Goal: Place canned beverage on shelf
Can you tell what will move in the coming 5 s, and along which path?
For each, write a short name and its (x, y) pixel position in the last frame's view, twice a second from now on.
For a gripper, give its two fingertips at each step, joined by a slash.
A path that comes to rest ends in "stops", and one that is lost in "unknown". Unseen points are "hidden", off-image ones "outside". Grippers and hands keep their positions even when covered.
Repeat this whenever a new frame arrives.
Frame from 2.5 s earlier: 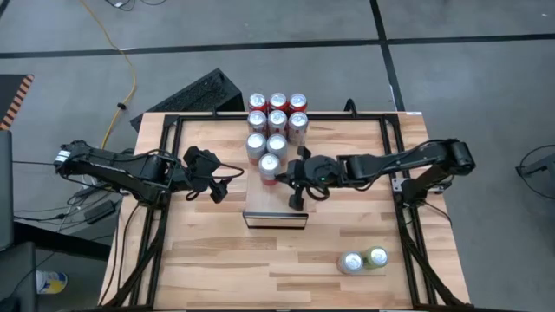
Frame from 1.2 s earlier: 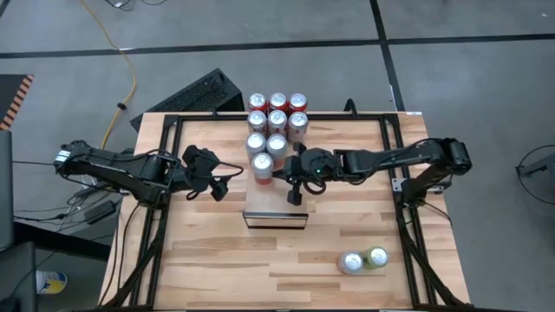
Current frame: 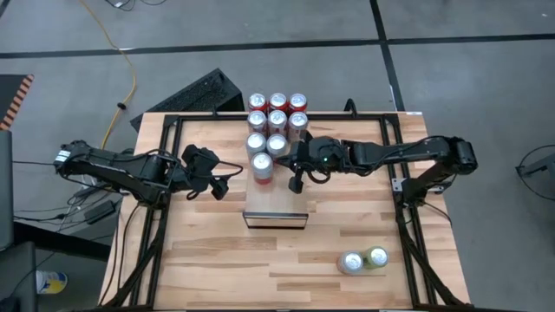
robot's right gripper: (275, 161)/(275, 161) (275, 164)/(275, 164) (272, 164)/(272, 164) (272, 165)/(272, 165) (269, 165)/(269, 165) (278, 168)/(278, 168) (332, 225)/(332, 219) (347, 259)/(358, 242) (346, 272)/(355, 253) (344, 266)/(354, 247) (350, 265)/(359, 248)

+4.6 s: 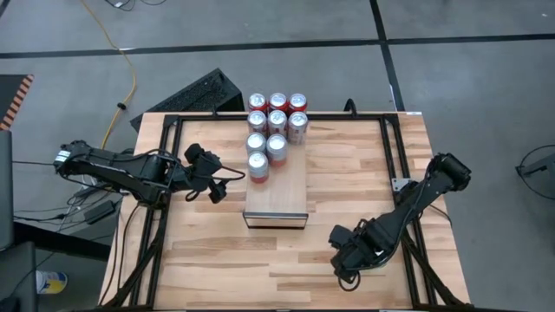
silver can with red base: hidden hidden hidden hidden hidden hidden (311, 163) hidden hidden hidden (327, 201)
robot's right gripper: (345, 266)/(354, 248) (350, 265)/(360, 247) (345, 257)/(349, 242) (346, 219)/(347, 205) (349, 194)/(342, 181) (339, 173)/(329, 162) (327, 173)/(318, 161) (351, 193)/(338, 185) (347, 204)/(333, 196) (346, 212)/(332, 203) (345, 208)/(330, 195)

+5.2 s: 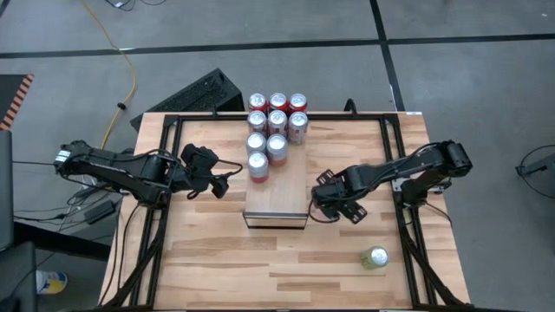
silver can with red base: (327, 201) hidden hidden (336, 202) (336, 202) (336, 204) (333, 196) (325, 178) (315, 170) (307, 166) (299, 173)
robot's right gripper: (343, 209)/(329, 194) (329, 200)/(339, 183) (334, 200)/(351, 190) (335, 201)/(351, 191) (332, 201)/(347, 190) (333, 203)/(343, 194) (341, 199)/(347, 188) (331, 174)/(337, 162) (327, 164)/(331, 150) (316, 169)/(314, 153) (312, 177)/(307, 162)

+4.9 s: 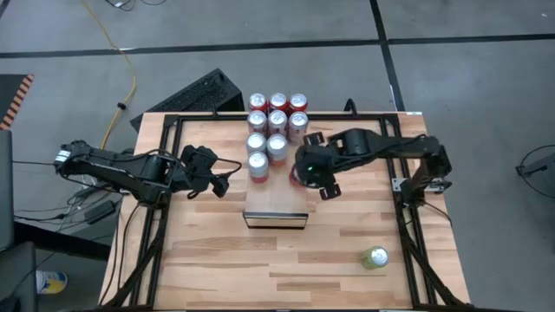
silver can with red base: (302, 173) (287, 172) (287, 171) (289, 171) (290, 172) (292, 172) (293, 172) (293, 172) (293, 172) (288, 171) (284, 170)
robot's right gripper: (310, 177)/(306, 162) (299, 174)/(293, 160) (300, 178)/(294, 163) (298, 175)/(296, 158) (298, 177)/(295, 160) (297, 179)/(294, 157) (301, 168)/(301, 145) (323, 161)/(324, 153) (309, 167)/(310, 167) (299, 170)/(299, 170) (298, 166)/(298, 166)

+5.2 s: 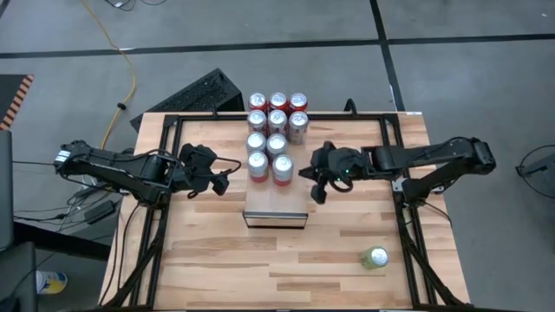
robot's right gripper: (299, 173)/(299, 173) (294, 169)/(294, 169) (292, 163)/(292, 163) (290, 170)/(290, 170) (301, 183)/(301, 183) (358, 225)/(361, 215) (371, 253)/(380, 234) (375, 262)/(384, 241) (376, 256)/(384, 236) (379, 263)/(388, 242) (375, 263)/(383, 243)

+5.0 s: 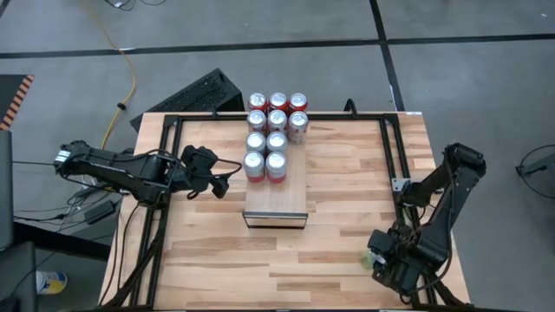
green can: (375, 257) hidden hidden hidden (326, 184) (307, 184) (297, 196) (294, 197) hidden hidden hidden
robot's right gripper: (375, 263)/(383, 243) (374, 265)/(381, 246) (363, 260)/(367, 244) (340, 221)/(341, 204) (334, 186)/(332, 169) (317, 185)/(310, 168) (308, 201)/(296, 187) (306, 203)/(294, 189) (306, 204)/(294, 190) (304, 204)/(291, 187) (302, 206)/(290, 188)

